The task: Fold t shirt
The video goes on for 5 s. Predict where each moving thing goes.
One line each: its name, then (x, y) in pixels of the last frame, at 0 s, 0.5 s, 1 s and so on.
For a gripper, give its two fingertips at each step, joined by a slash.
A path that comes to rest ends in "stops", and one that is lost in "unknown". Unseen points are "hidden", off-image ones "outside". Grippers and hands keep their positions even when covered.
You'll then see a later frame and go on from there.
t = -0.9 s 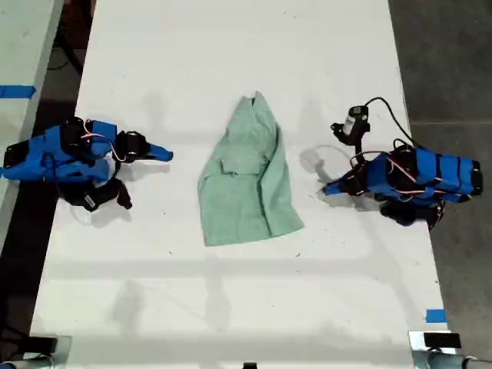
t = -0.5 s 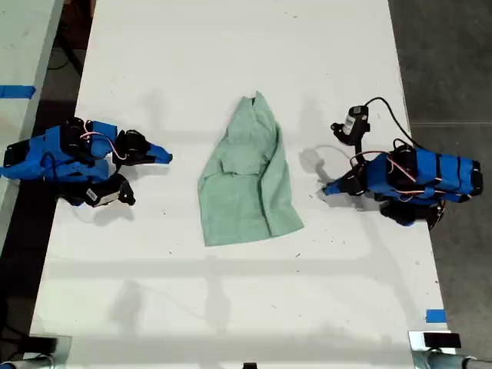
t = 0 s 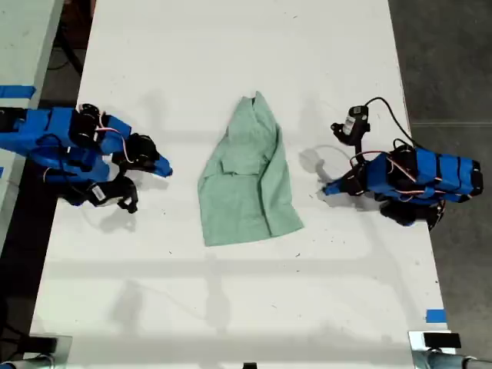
robot's left gripper: (176, 174)/(176, 174) (209, 211)/(223, 208) (200, 211)/(200, 211) (229, 204)/(229, 204) (264, 206)/(266, 206) (256, 186)/(265, 186) (177, 147)/(177, 147) (171, 151)/(173, 150) (168, 138)/(169, 137) stops

